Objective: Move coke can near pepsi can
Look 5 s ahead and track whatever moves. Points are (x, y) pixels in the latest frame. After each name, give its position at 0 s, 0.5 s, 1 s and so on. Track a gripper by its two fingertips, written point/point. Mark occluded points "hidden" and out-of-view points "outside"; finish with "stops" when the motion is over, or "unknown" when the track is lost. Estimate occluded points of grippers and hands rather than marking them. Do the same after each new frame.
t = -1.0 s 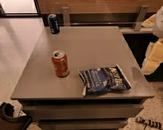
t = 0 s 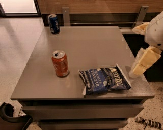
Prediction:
robot gripper: (131, 75)/(133, 30) (118, 79)/(122, 38) (105, 79)/(110, 39) (96, 78)/(102, 39) (95, 78)/(100, 39) (81, 79)/(88, 41) (69, 79)/(78, 42) (65, 77)/(76, 44) (60, 77)/(72, 45) (57, 76)/(68, 49) (54, 70)/(62, 53)

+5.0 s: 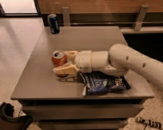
red coke can: (60, 64) (60, 63) (59, 64) (59, 61) (60, 49) (62, 38) (66, 29) (69, 26) (70, 26) (68, 26) (67, 26)
robot gripper: (54, 70)/(62, 53) (54, 68)/(61, 54) (53, 69)/(60, 55) (53, 66)/(61, 52) (55, 53)/(61, 42) (58, 41)/(63, 31) (62, 31)/(67, 24) (64, 28)/(70, 21) (65, 27)/(71, 21) (63, 27)/(69, 21) (63, 27)/(68, 21)

